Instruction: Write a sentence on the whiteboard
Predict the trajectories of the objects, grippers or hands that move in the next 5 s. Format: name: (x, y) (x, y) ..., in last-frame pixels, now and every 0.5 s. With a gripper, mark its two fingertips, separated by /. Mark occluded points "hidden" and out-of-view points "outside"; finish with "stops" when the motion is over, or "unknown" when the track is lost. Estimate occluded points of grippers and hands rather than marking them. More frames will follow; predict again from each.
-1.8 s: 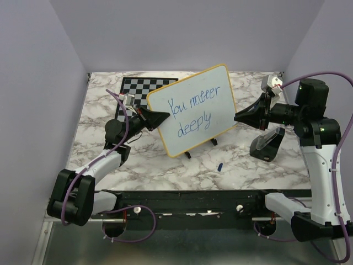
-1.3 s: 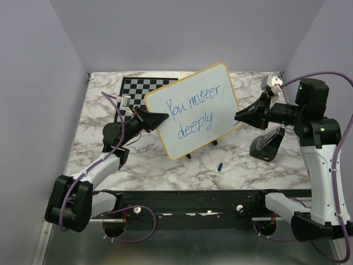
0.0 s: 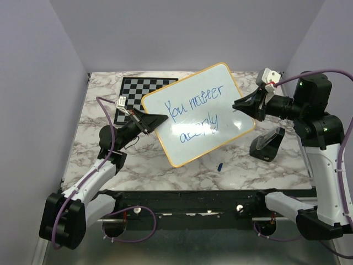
yellow-framed whiteboard: (199, 114) (202, 116) (203, 117) (204, 118) (197, 119) (190, 120) (190, 115) (190, 115) (188, 119) stops
thin white marker: (243, 107) (243, 108) (242, 109) (242, 109) (240, 114) (238, 118) (238, 119) (238, 119) (238, 119) (238, 120) (239, 121)
robot's left gripper: (167, 115)/(167, 115) (170, 117)/(170, 117) (172, 117)/(172, 117) (173, 117)/(173, 117) (167, 117)/(167, 117) (169, 119)/(169, 119) (167, 114)/(167, 114) (167, 114)/(167, 114) (166, 120)/(166, 120) (163, 124)/(164, 124) (152, 123)/(160, 126)
robot's right gripper: (234, 104)/(235, 102) (233, 106)/(234, 104) (234, 106)/(234, 104) (232, 107)/(233, 105) (230, 114)/(230, 112) (229, 116)/(230, 115) stops

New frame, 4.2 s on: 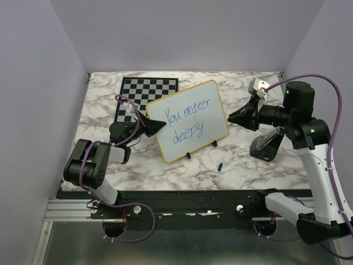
thin white marker: (238, 119) (238, 120) (239, 122) (240, 124) (253, 117) (259, 115) (262, 114) (262, 114) (260, 115) (250, 125) (238, 135)
robot's left gripper: (165, 122)/(166, 122) (160, 124)/(163, 125) (146, 121)/(155, 124) (141, 103)/(153, 109) (204, 160)/(211, 164) (217, 166)/(224, 169) (219, 167)/(223, 170) (216, 167)/(219, 169) (218, 167)/(218, 167) (211, 165)/(211, 165) (210, 162)/(210, 162)
robot's right gripper: (229, 117)/(229, 116) (229, 118)/(230, 117) (230, 120)/(230, 118) (231, 122)/(232, 120) (249, 112)/(250, 111) (254, 110)/(255, 109) (255, 110)/(257, 109) (255, 109)/(256, 109) (254, 110)/(255, 110) (247, 119)/(248, 118) (230, 134)/(231, 134)

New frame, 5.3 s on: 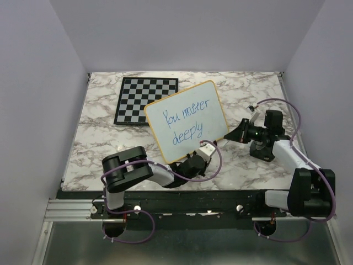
thin white marker: (231, 140) (224, 143) (219, 146) (219, 147) (218, 147) (217, 149) (215, 149) (214, 150) (214, 152) (219, 153) (223, 153)
robot's left gripper: (209, 161)/(209, 161) (208, 161)/(208, 161) (209, 161)/(209, 161) (210, 161)/(210, 161) (211, 161)/(211, 161) (211, 161)/(211, 161) (210, 158)/(210, 158) (209, 153)/(209, 153) (209, 163)/(209, 163) (211, 167)/(211, 167) (202, 144)/(216, 155)
robot's right gripper: (225, 137)/(225, 137) (217, 142)/(218, 142) (215, 144)/(216, 144) (215, 145)/(215, 145) (214, 146)/(215, 146) (212, 148)/(213, 149) (209, 148)/(209, 148) (206, 144)/(207, 144) (205, 152)/(213, 150) (219, 136)/(230, 133) (231, 119)/(246, 107)

